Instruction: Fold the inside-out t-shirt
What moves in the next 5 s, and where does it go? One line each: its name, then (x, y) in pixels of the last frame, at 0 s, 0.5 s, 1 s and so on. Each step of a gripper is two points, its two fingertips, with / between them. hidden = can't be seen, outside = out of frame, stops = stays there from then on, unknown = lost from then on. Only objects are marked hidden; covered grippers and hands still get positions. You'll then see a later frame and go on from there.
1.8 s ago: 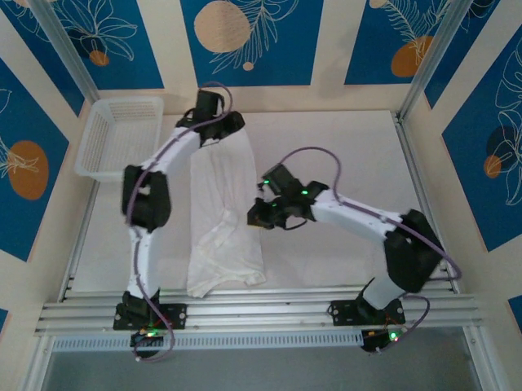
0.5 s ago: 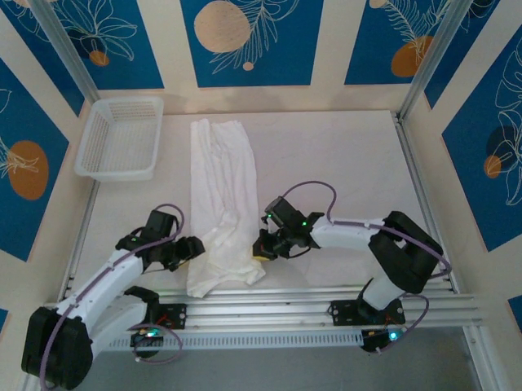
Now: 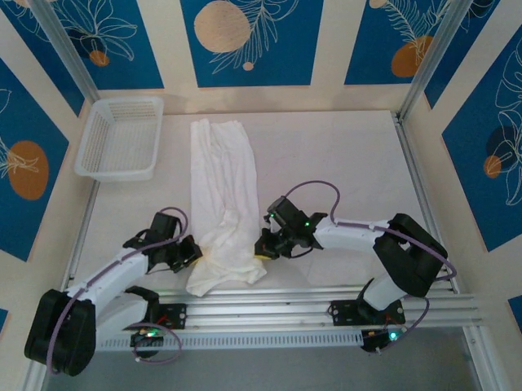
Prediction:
white t-shirt: (225, 209) (241, 218) (237, 185) (236, 173) (236, 173) (236, 173) (236, 173) (248, 207) (252, 218) stops
robot's left gripper: (201, 256)/(201, 256) (211, 264)/(211, 264) (204, 211)/(204, 211) (205, 162)/(205, 162) (197, 157)/(202, 149) (188, 192)/(196, 186) (208, 209)/(208, 209) (215, 246)/(215, 246) (211, 245)/(221, 239) (220, 233)/(227, 228) (223, 208)/(223, 208)
robot's right gripper: (256, 253)/(256, 254) (280, 265)/(281, 266) (270, 196)/(271, 196) (257, 144)/(260, 146) (265, 116)/(277, 125) (271, 187)/(283, 193) (266, 197)/(267, 198) (284, 240)/(284, 240) (287, 212)/(296, 218) (277, 200)/(278, 201) (273, 186)/(273, 186)

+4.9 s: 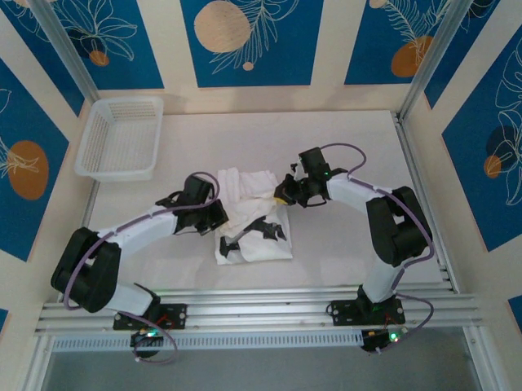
white t-shirt: (252, 217) (253, 210) (253, 205) (253, 205) (253, 204) (252, 204) (252, 204) (252, 204) (253, 204) (255, 201) (255, 199)
robot's left gripper: (225, 220)/(225, 220) (216, 176)/(222, 170) (206, 162)/(206, 162) (231, 189)/(231, 189) (220, 164)/(222, 162) (198, 151)/(211, 144) (206, 182)/(218, 176) (213, 174)/(222, 167) (234, 167)/(237, 165) (237, 167)/(237, 167) (219, 124)/(219, 124)
robot's right gripper: (275, 196)/(275, 197) (268, 154)/(274, 160) (283, 163)/(284, 164) (259, 178)/(260, 178) (259, 164)/(260, 165) (281, 140)/(289, 147) (268, 163)/(277, 167) (262, 162)/(271, 167) (260, 167)/(264, 169) (263, 170)/(264, 171) (267, 122)/(268, 123)

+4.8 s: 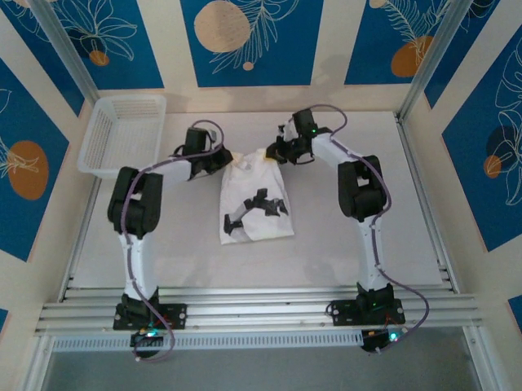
white t-shirt: (255, 198) (255, 201) (255, 204) (260, 193) (256, 190) (249, 184) (248, 184) (249, 189) (250, 191) (284, 187) (323, 195)
robot's left gripper: (232, 158)/(232, 158) (212, 149)/(213, 149) (226, 202)/(226, 202) (231, 176)/(231, 176) (221, 180)/(221, 180) (206, 187)/(215, 185) (205, 168)/(216, 164) (219, 199)/(231, 195) (209, 188)/(222, 182) (264, 180)/(274, 175) (270, 179)/(289, 176)
robot's right gripper: (265, 157)/(266, 157) (267, 146)/(268, 146) (274, 214)/(275, 214) (284, 176)/(285, 177) (277, 168)/(278, 168) (264, 156)/(277, 158) (275, 149)/(287, 152) (276, 181)/(283, 183) (280, 180)/(295, 190) (291, 200)/(304, 216) (313, 199)/(318, 218)

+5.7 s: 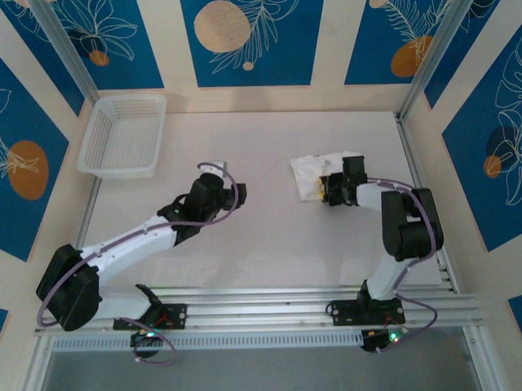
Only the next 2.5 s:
white t-shirt: (326, 176) (355, 143) (364, 133) (369, 129) stops
robot's left gripper: (220, 185)/(241, 186) (200, 193)/(222, 192) (177, 198)/(205, 195) (127, 206)/(158, 194) (131, 203)/(160, 196) (156, 189)/(183, 190)
robot's right gripper: (321, 183)/(322, 192) (348, 149)/(346, 157) (365, 125)/(364, 139) (359, 144)/(374, 159) (330, 185)/(355, 187) (330, 183)/(356, 184)

